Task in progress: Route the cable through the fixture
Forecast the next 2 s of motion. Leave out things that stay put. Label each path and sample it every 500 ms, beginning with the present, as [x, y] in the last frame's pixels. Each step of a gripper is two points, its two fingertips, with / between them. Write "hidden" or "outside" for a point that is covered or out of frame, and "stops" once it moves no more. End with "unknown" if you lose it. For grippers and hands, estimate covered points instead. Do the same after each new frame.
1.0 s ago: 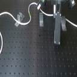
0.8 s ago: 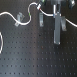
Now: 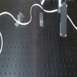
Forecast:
robot gripper: [59, 12]/[59, 10] [60, 12]/[59, 10] [59, 15]/[59, 13] [59, 17]/[59, 15] [59, 20]/[58, 18]

